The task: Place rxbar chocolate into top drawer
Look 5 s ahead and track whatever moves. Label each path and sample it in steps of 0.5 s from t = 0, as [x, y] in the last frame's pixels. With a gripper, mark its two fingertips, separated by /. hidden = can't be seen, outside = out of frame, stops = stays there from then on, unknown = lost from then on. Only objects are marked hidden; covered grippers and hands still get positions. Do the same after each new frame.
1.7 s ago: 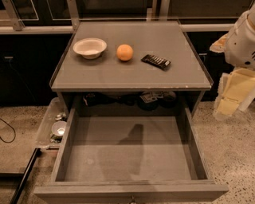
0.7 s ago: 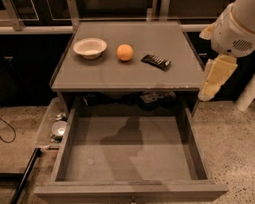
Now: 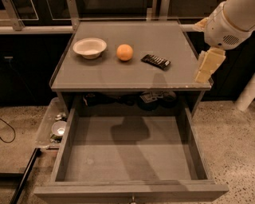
robot gripper: [198, 84]/[194, 27] [188, 83]/[186, 29] [177, 81]/[179, 31] [169, 80]/[173, 33] [167, 78]/[173, 33] [163, 74]/[173, 32] [160, 69]/[174, 31] [158, 67]/[175, 33] [159, 66]/[177, 36] [157, 67]/[176, 40] [153, 70]/[169, 45]

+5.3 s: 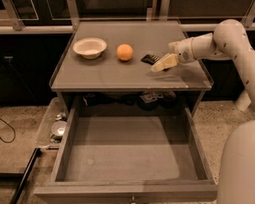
robot gripper: [153, 70]/[169, 45] [152, 65]/[162, 50] [154, 61]/[158, 54] [155, 60]/[158, 55] [153, 66]/[165, 50] [152, 71]/[169, 47] [152, 72]/[169, 48] [152, 68]/[162, 52] [153, 64]/[157, 55] stops

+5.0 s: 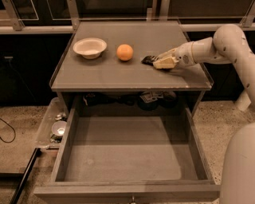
black rxbar chocolate bar: [157, 63] [160, 63] [162, 63] [166, 70] [172, 90] [174, 104] [169, 108] [163, 117] [157, 124] [152, 132] [149, 139]
robot gripper: [154, 65]/[159, 57] [158, 66]/[162, 56] [161, 66]/[165, 55] [166, 74]/[169, 62] [172, 96]/[175, 82] [174, 111]/[177, 96] [169, 114]/[172, 100] [161, 122]/[164, 109] [155, 129]/[157, 116] [150, 138]/[153, 125] [146, 144]/[149, 131]

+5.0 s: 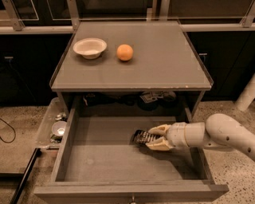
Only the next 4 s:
black rxbar chocolate bar: [149, 139] [147, 141] [147, 142] [147, 142] [148, 144] stops
robot gripper: [146, 144]/[149, 131] [145, 147]/[147, 134] [145, 148]/[147, 135] [145, 150]/[148, 133] [146, 157]/[152, 127] [149, 161]/[157, 120] [156, 157]/[164, 111] [169, 145]/[176, 95] [184, 129]/[189, 74]

